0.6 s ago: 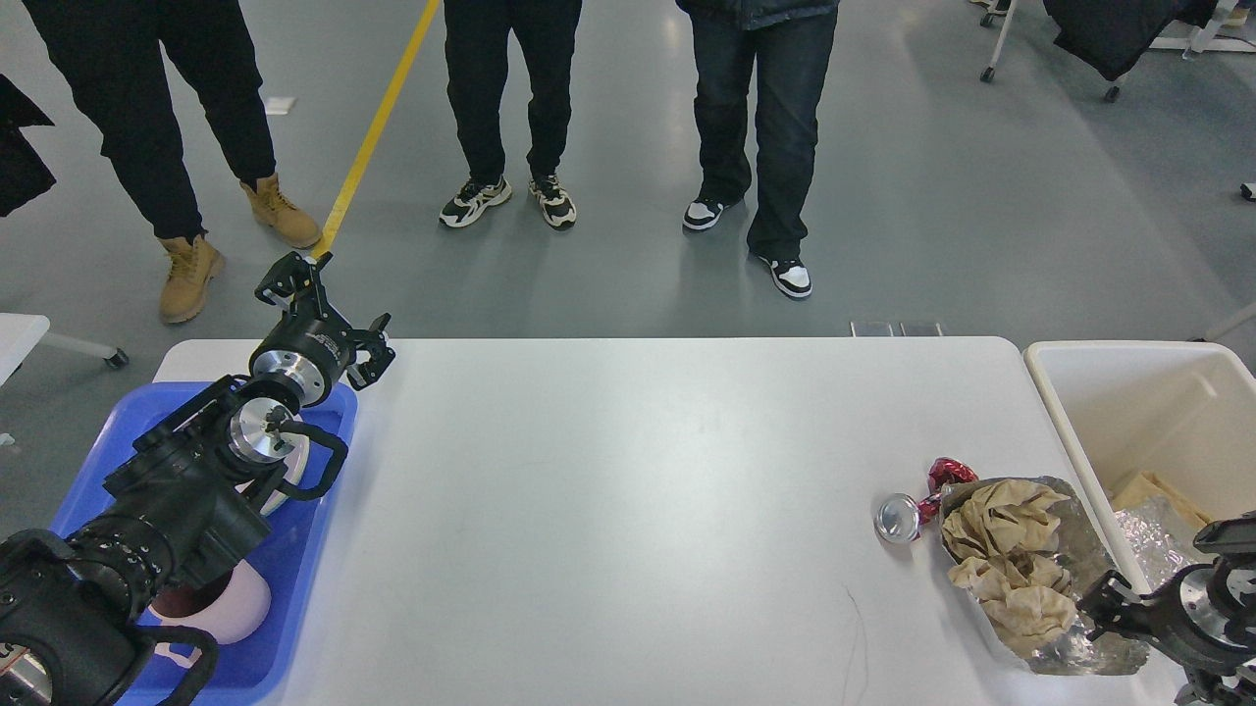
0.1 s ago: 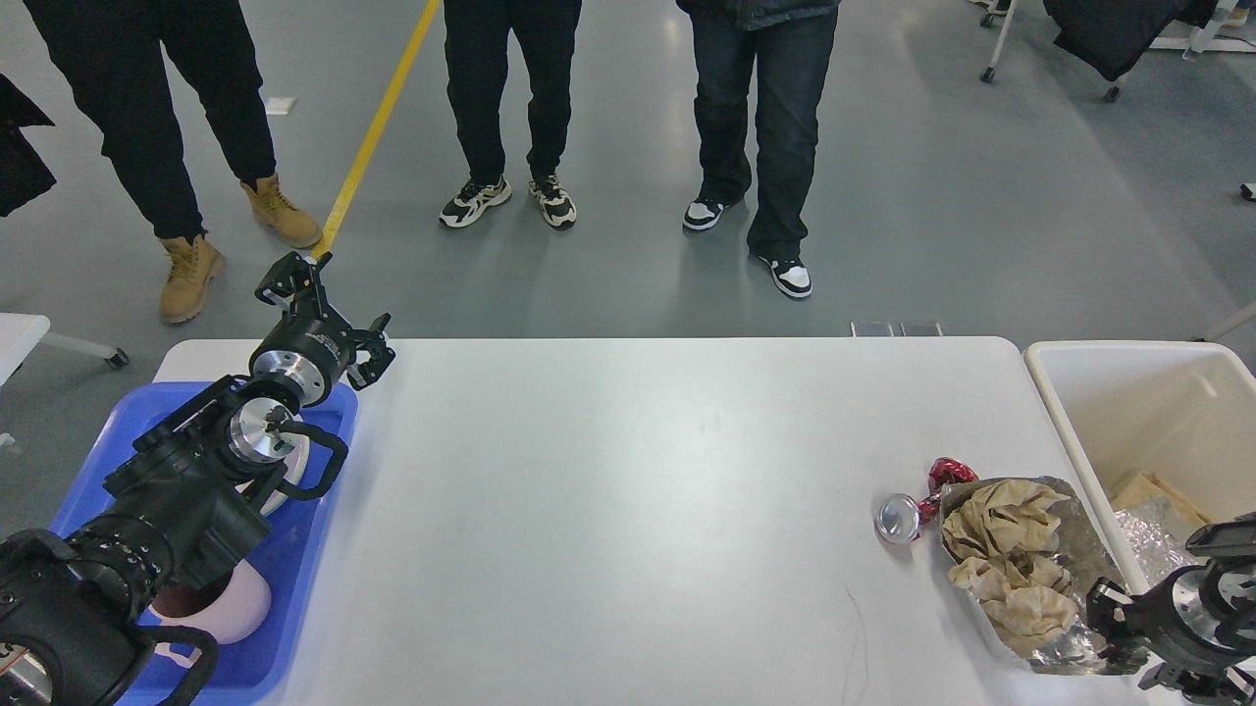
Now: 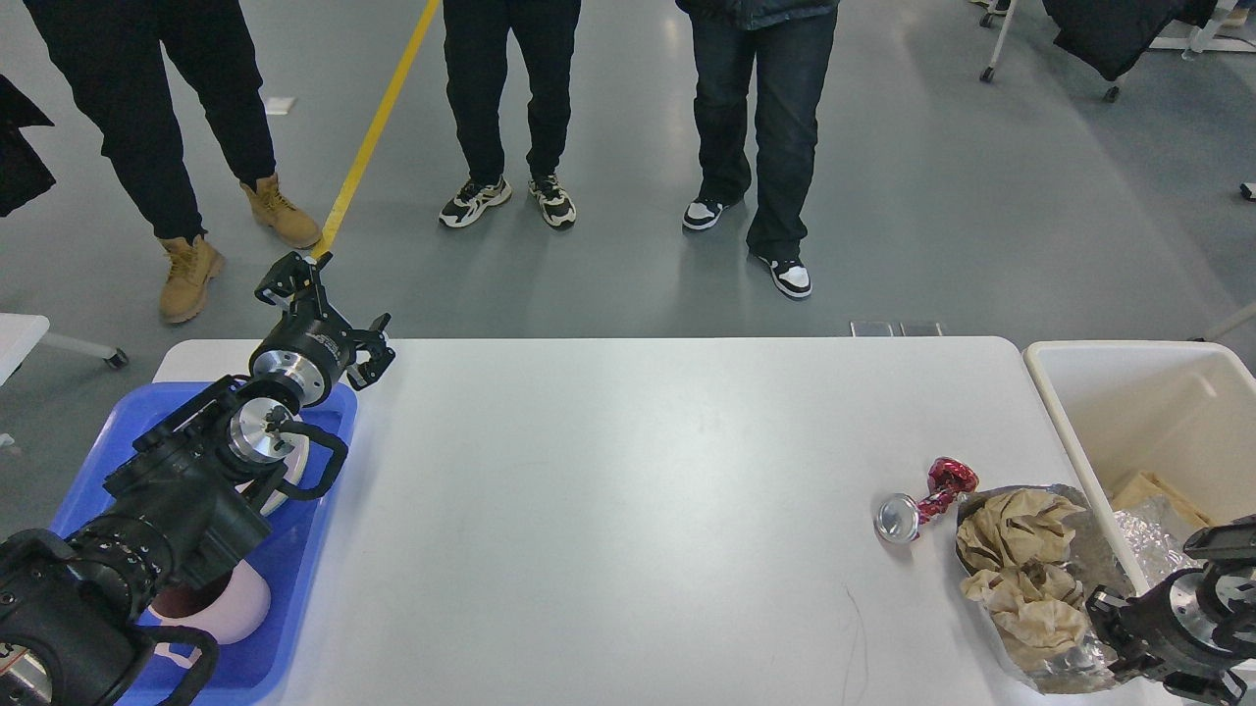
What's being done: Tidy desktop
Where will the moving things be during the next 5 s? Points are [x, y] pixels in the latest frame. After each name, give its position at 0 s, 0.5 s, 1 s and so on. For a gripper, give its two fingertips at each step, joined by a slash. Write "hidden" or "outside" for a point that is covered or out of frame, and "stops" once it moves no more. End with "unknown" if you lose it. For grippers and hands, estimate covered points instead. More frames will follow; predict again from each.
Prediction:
foil tray with crumpled brown paper: [1046, 588] [1057, 550] [1066, 494] [1061, 347] [1041, 124] [1173, 234] [1234, 482] [1205, 580] hidden hidden hidden
crushed red can: [924, 500] [931, 488] [938, 477] stops
robot's right gripper: [1121, 671]/[1121, 671] [1122, 646]/[1122, 646] [1166, 591]/[1166, 591] [1141, 429]/[1141, 429] [1118, 190]/[1118, 190] outside outside outside [1002, 196]/[1089, 230] [902, 194]/[1017, 210] [887, 248]/[993, 271]

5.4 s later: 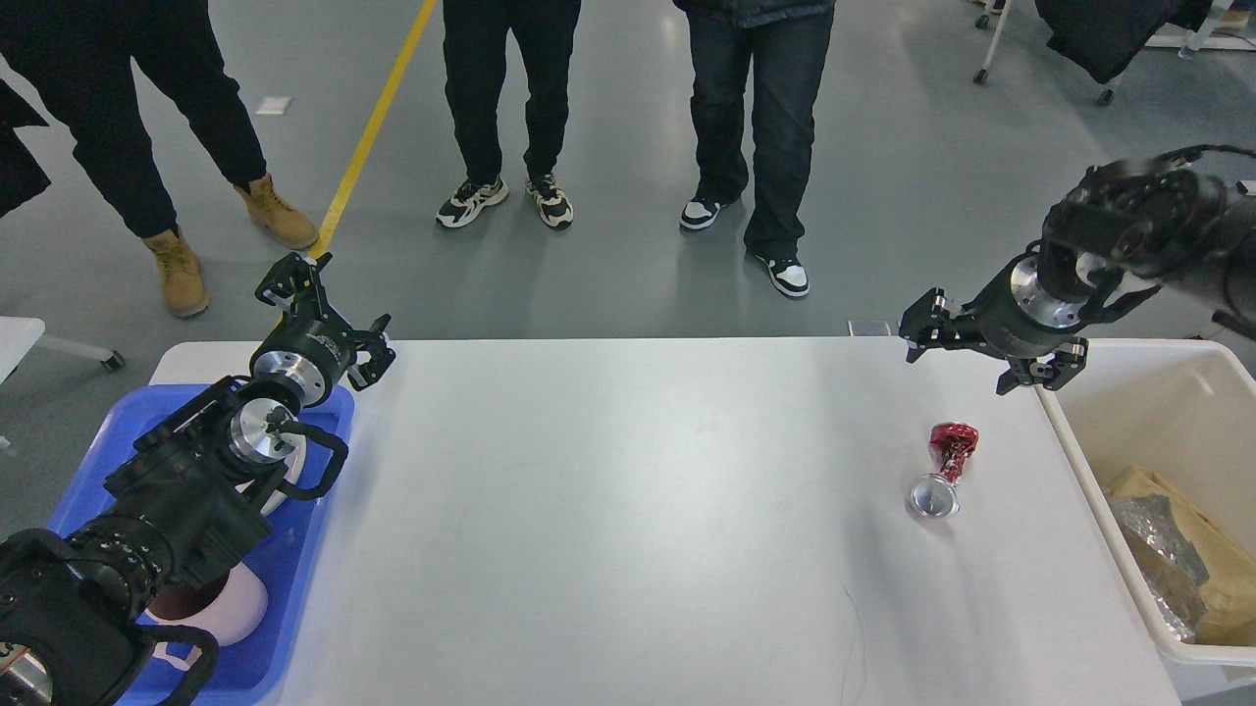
crushed red can: [946, 471] [946, 471] [946, 471] [941, 476] [938, 482] [930, 466] [936, 334] [972, 185] [1085, 228] [1250, 373] hidden
robot's right gripper: [913, 360]/[996, 387] [942, 429]/[1017, 455] [929, 451]/[985, 470] [935, 473]/[962, 483] [937, 480]/[955, 486] [939, 468]/[939, 468] [947, 339]/[947, 339] [961, 176]/[961, 176] [1110, 233]/[1110, 233] outside [1237, 361]/outside

